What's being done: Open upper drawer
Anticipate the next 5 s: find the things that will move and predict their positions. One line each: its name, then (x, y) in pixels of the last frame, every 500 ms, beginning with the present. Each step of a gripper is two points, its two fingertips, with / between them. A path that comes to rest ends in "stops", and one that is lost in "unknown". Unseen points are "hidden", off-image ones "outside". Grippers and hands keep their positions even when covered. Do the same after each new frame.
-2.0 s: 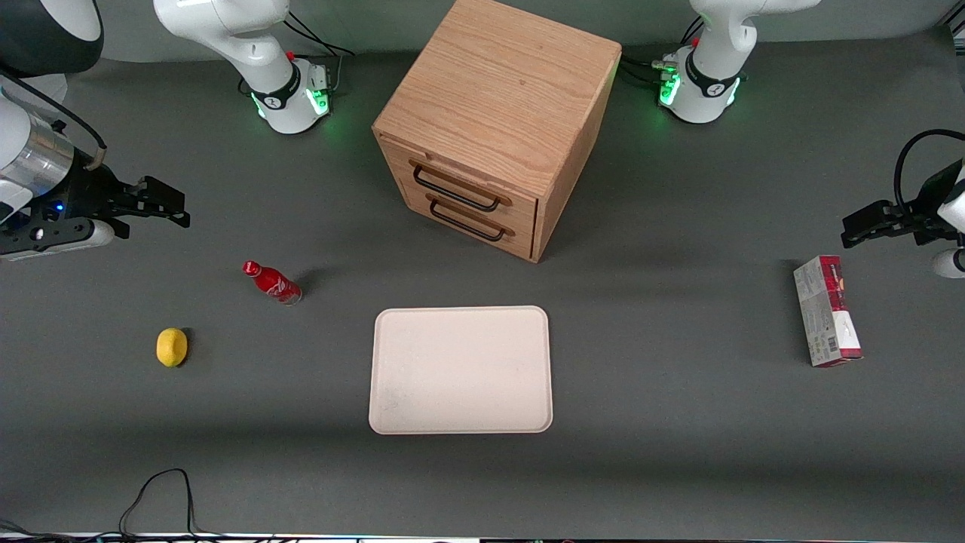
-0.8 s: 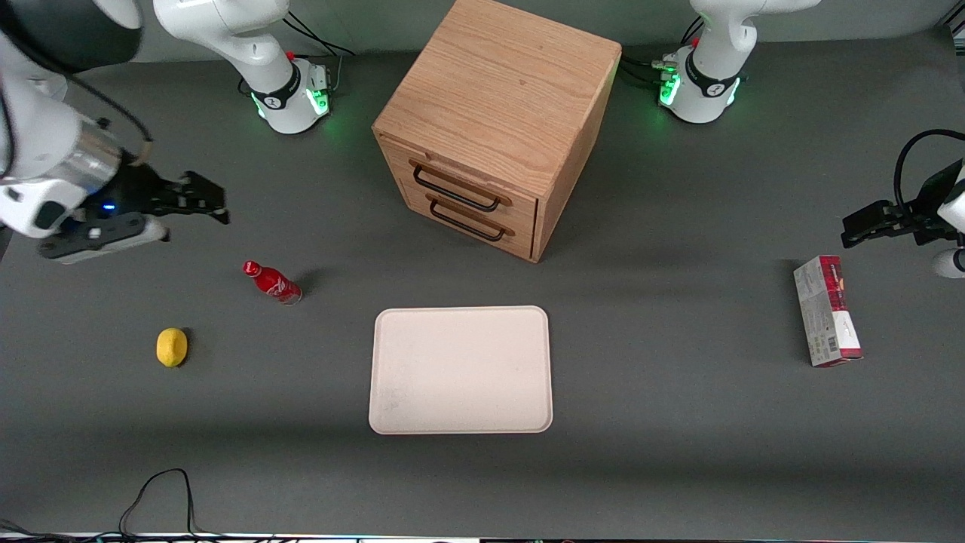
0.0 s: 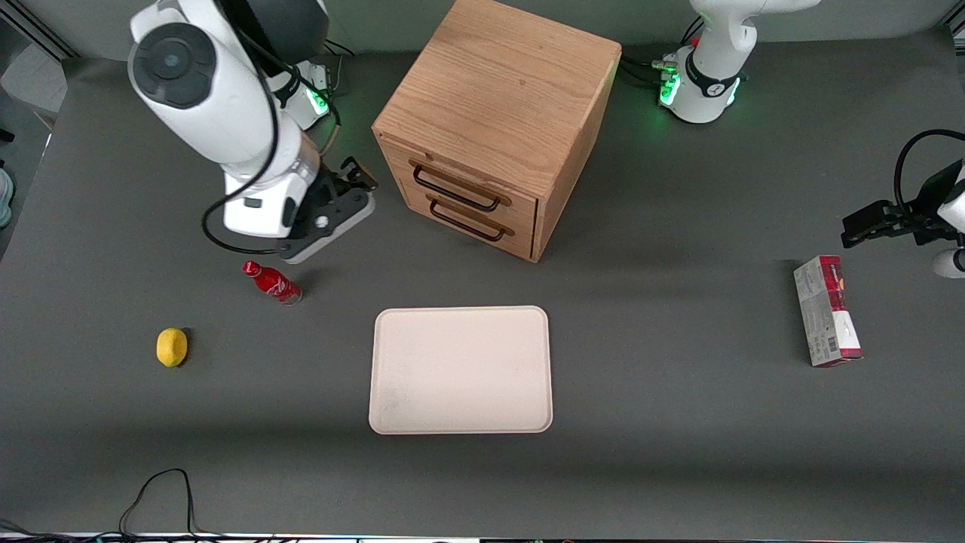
wooden upper drawer with black handle: (490, 133) (490, 133) (490, 133) (490, 133) (490, 133) (490, 133) (490, 133) (486, 142) (481, 151) (476, 159) (470, 169)
gripper: (320, 239)/(367, 206) (382, 237)/(416, 195) (413, 235)/(441, 193) (427, 222)/(451, 180) (426, 222)/(449, 181) (428, 227)/(452, 187) (431, 235)/(453, 195) (421, 246)/(444, 206) (416, 253)/(439, 213) (413, 261)/(436, 219) (406, 271)/(429, 230)

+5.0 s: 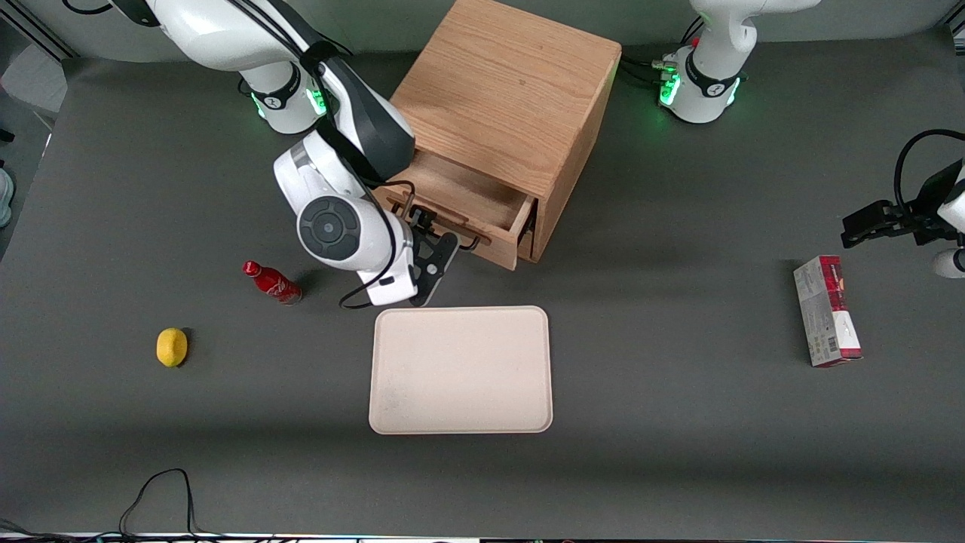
wooden upper drawer with black handle: (470, 169) (465, 179) (459, 190) (453, 202) (446, 212) (441, 221) (437, 229) (433, 236) stops
gripper: (406, 271)/(429, 230) (397, 286)/(421, 245) (398, 300)/(422, 258) (386, 314)/(410, 273) (375, 325)/(400, 284) (367, 337)/(394, 295) (360, 348)/(388, 307) (354, 356)/(383, 315) (351, 360)/(380, 320) (347, 361)/(376, 320) (313, 349)/(348, 306)

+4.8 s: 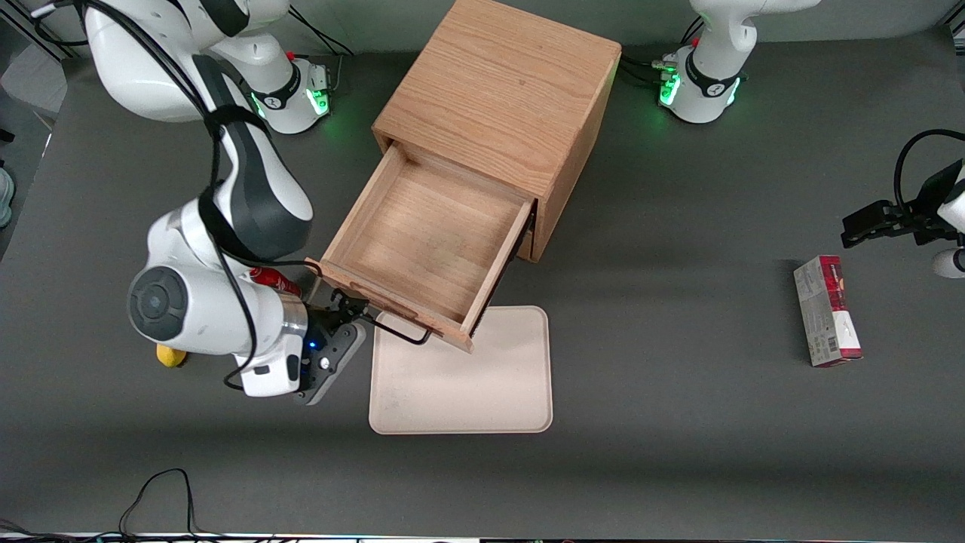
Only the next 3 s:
gripper: (336, 360)/(367, 318) (271, 328)/(312, 287) (199, 291)/(245, 258) (158, 249)/(210, 230) (152, 244)/(205, 228) (155, 224)/(206, 212) (131, 218)/(185, 208)

